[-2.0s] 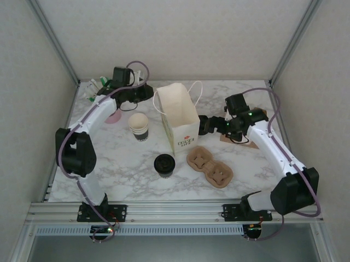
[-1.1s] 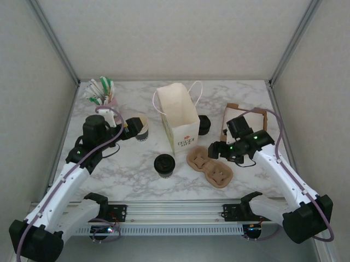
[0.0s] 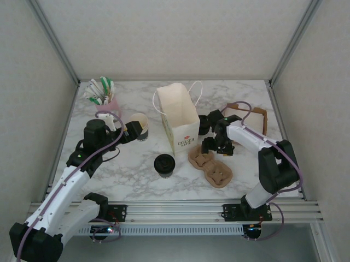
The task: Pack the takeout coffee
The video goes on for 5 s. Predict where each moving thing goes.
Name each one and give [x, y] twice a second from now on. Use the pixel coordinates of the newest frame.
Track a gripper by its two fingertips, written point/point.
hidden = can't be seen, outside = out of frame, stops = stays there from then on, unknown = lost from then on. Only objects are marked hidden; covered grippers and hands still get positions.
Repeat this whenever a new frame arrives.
robot's left gripper: [126, 129]/[140, 124] [126, 130]/[139, 124] [124, 135]/[136, 131] [124, 138]/[137, 133] [126, 138]/[138, 133] [139, 150]/[151, 148] [152, 157]/[166, 159] [160, 155]/[175, 160] [161, 154]/[177, 159] stops
robot's right gripper: [207, 153]/[223, 154] [220, 148]/[237, 153] [210, 150]/[227, 155] [201, 168]/[218, 171] [208, 169]/[226, 173] [206, 159]/[226, 162] [208, 161]/[221, 160] [211, 160]/[220, 160] stops

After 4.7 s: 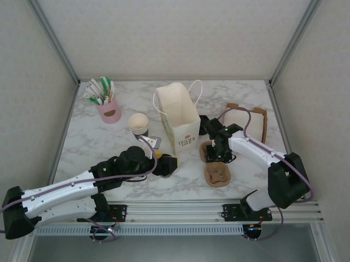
robot's left gripper: [162, 153]/[177, 158] [162, 154]/[177, 159] [162, 153]/[177, 159] [162, 153]/[177, 159] [181, 161]/[186, 162] [195, 163]/[198, 164] [202, 172]/[205, 173] [206, 176]/[208, 177] [203, 176]/[205, 176] [205, 176]/[206, 176] [207, 176]/[210, 176]
robot's right gripper: [210, 161]/[219, 161] [211, 162]/[219, 162] [212, 162]/[218, 162] [213, 161]/[218, 161] [216, 164]/[222, 165] stops

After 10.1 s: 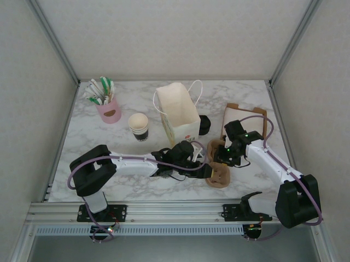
robot's left gripper: [206, 174]/[212, 174] [205, 173]/[212, 173] [205, 174]/[212, 173] [205, 173]/[211, 172] [205, 168]/[212, 168] [190, 148]/[201, 149] [171, 141]/[183, 141] [169, 141]/[181, 140] stops

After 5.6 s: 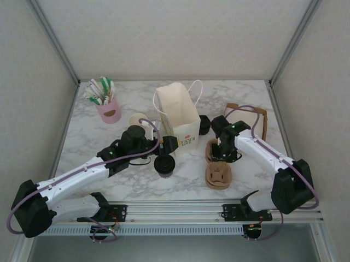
white paper bag with handles: [178, 118] [178, 118] [178, 118] [178, 118] [179, 118] [181, 123] [186, 130] [191, 136] stops
brown pulp cup carrier: [219, 162] [220, 149] [220, 136] [220, 131] [221, 124] [222, 120] [217, 117] [209, 113] [201, 112] [194, 113] [194, 118]
robot's left gripper: [166, 141]/[178, 140] [155, 113]/[170, 112] [133, 72]/[146, 68] [146, 64]/[152, 63] [164, 81]/[168, 81] [179, 94]/[183, 94] [191, 103]/[195, 103] [197, 100]/[201, 100] [172, 74]/[185, 72] [135, 85]/[150, 82] [144, 103]/[154, 105]
robot's right gripper: [215, 161]/[222, 161] [218, 147]/[224, 148] [217, 135]/[224, 136] [216, 128]/[223, 129] [218, 122]/[225, 122] [219, 120]/[226, 120] [217, 119]/[223, 120] [209, 113]/[215, 113] [196, 107]/[202, 108] [191, 112]/[197, 113] [192, 118]/[198, 119]

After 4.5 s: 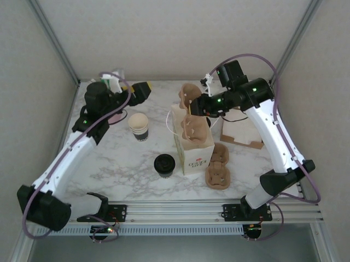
brown pulp cup carrier: [193, 114] [194, 118] [194, 120] [193, 123] [192, 124] [194, 122] [193, 125] [192, 128] [192, 130] [192, 133] [191, 136]
robot's left gripper: [135, 86]/[149, 84] [146, 104]/[155, 106] [161, 117]/[168, 120] [167, 119]/[169, 119] [167, 118]/[167, 118] stops
robot's right gripper: [191, 113]/[197, 114] [192, 118]/[198, 119] [191, 120]/[197, 121] [189, 122]/[195, 122] [189, 124]/[195, 124] [190, 121]/[197, 121] [190, 120]/[196, 120] [189, 127]/[195, 126] [190, 129]/[196, 129] [188, 134]/[194, 133] [186, 136]/[192, 135]

